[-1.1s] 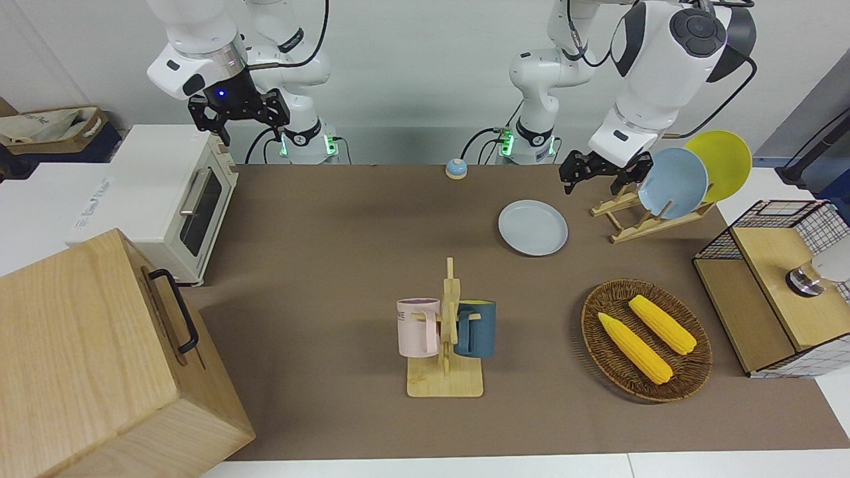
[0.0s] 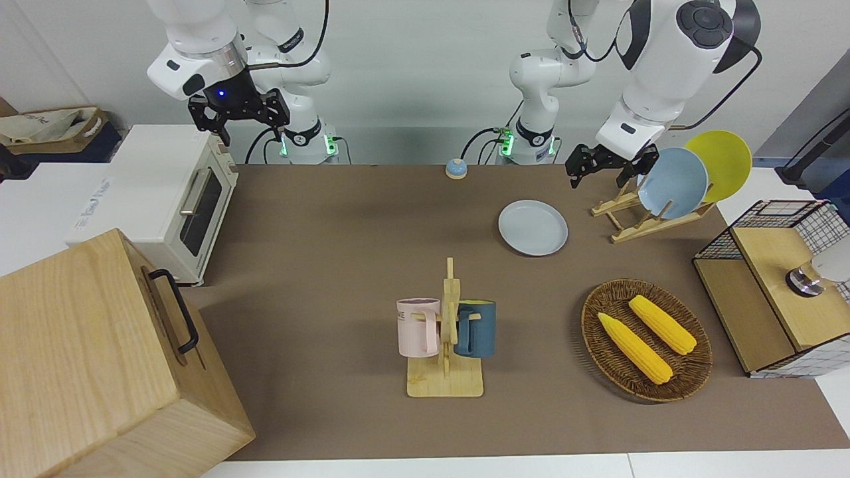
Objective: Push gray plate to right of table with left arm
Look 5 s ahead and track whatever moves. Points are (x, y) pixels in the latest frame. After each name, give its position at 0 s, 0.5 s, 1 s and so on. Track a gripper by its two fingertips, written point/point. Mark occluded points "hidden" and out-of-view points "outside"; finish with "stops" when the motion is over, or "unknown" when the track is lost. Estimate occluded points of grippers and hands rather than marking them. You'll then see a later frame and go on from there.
gray plate: (533, 227) (533, 227) (533, 227) (533, 227) (533, 227) (533, 227) (533, 227) (533, 227) (533, 227) (518, 230) (482, 232)
robot's left gripper: (575, 184)/(618, 183) (579, 177)/(619, 175) (575, 186)/(608, 184) (566, 200)/(597, 198) (558, 213)/(587, 211) (554, 220)/(583, 217) (551, 224)/(572, 221) (561, 223)/(561, 223) (561, 223)/(561, 223) (546, 224)/(546, 224) (510, 223)/(510, 223)

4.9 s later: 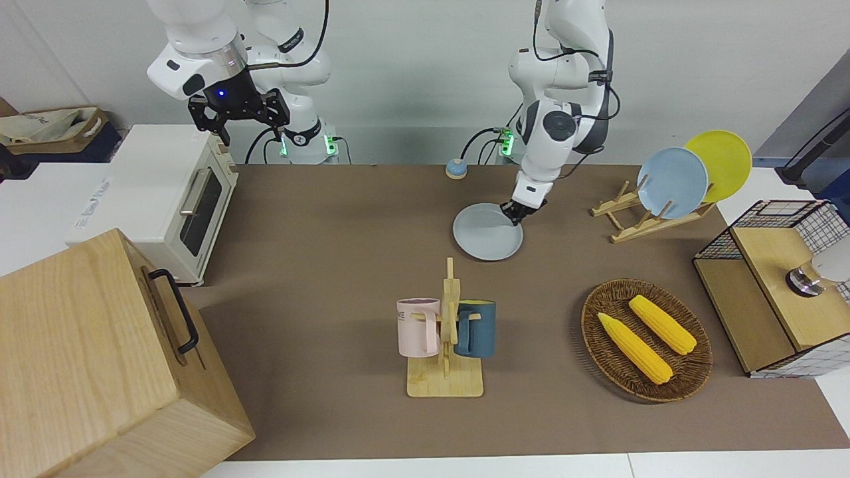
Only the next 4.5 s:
gray plate: (487, 231) (449, 235) (422, 239) (396, 243) stops
robot's left gripper: (516, 223)/(516, 223) (474, 225)/(474, 225) (443, 229)/(444, 229) (421, 230)/(422, 230) (414, 235)/(426, 229) (414, 234)/(441, 224) (449, 216)/(482, 210) (512, 210)/(548, 209) (551, 195)/(590, 193) (573, 187)/(615, 188)

